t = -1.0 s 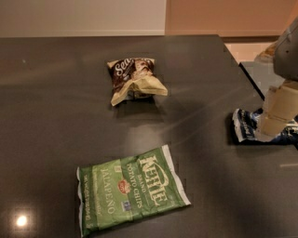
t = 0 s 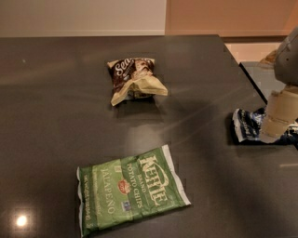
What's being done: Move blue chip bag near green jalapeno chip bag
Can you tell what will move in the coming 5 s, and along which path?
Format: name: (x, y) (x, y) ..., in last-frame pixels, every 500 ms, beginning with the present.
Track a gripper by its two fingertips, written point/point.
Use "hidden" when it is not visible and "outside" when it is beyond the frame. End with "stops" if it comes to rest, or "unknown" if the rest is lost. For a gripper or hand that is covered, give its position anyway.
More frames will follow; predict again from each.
blue chip bag: (269, 126) (269, 126) (269, 126) (269, 127) (269, 127) (268, 129) (266, 131) (247, 129) (221, 127) (209, 130) (197, 132)
robot gripper: (260, 64)/(266, 141) (257, 74)/(268, 147) (256, 86)/(273, 152) (257, 97)/(271, 148) (258, 108)/(268, 144) (258, 117)/(264, 139) (255, 123)/(259, 131) (237, 121)/(240, 127) (212, 119)/(214, 126) (201, 122)/(203, 129) (190, 125)/(193, 132)

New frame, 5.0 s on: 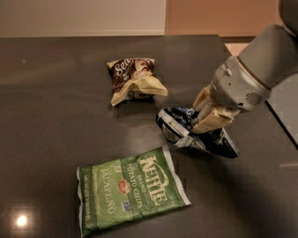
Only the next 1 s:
blue chip bag: (197, 132) (199, 143) (204, 172)
robot gripper: (190, 125)/(193, 132) (188, 119)/(195, 138) (182, 99)/(200, 157)

